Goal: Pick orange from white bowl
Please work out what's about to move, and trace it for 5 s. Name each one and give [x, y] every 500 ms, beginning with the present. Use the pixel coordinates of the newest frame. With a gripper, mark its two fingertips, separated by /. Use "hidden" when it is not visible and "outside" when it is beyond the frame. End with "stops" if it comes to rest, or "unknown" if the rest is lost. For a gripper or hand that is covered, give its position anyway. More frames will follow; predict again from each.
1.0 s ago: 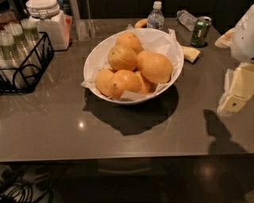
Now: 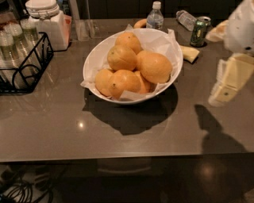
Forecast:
robot gripper: [214, 103]/[208, 38] [195, 84]/[186, 27] [182, 77]/[175, 25] [167, 74]/[162, 28] [163, 78]/[159, 35] [159, 82]/[156, 42] [154, 85]/[151, 48] [150, 79]/[150, 49] [149, 75]/[150, 50] [150, 74]/[152, 51] [153, 75]/[155, 54]

